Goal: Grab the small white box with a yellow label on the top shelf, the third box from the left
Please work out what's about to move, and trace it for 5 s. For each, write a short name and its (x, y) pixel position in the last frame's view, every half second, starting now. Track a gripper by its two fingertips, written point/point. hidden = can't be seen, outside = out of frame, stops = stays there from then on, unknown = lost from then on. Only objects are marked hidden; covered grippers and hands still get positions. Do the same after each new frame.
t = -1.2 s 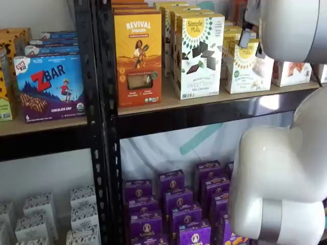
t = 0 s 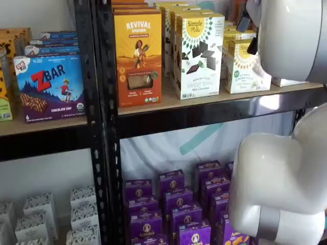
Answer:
small white box with yellow label: (249, 66) (249, 66) (249, 66) (249, 66) (250, 66) (251, 67) (252, 67) (253, 67) (255, 73) (258, 80) (260, 87)
robot gripper: (240, 32)/(251, 54) (241, 35)/(253, 56) (245, 42)/(259, 62) (248, 45)/(259, 63) (251, 54)/(257, 65) (252, 57)/(256, 65) (252, 57)/(255, 65) (252, 57)/(256, 65) (255, 61)/(258, 69) (258, 68)/(261, 76) (261, 73)/(264, 82)

